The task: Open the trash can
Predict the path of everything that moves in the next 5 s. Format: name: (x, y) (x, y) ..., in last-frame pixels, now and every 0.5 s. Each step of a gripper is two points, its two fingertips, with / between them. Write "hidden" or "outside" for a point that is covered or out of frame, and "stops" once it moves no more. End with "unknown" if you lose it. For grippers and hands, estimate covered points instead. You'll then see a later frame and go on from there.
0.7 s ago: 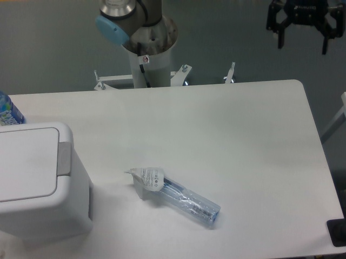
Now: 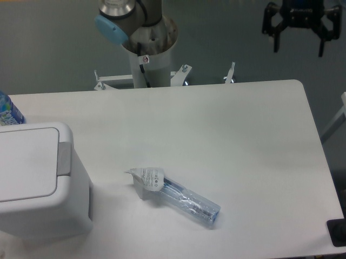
gripper: (321, 54)/(279, 51) (300, 67)/(258, 65) (261, 101)/(218, 104) (210, 134)/(167, 137) (169, 154)/(126, 161) (143, 160)/(100, 166) (125, 160)/(82, 165) (118, 161)/(74, 165) (115, 162)/(72, 166) stops

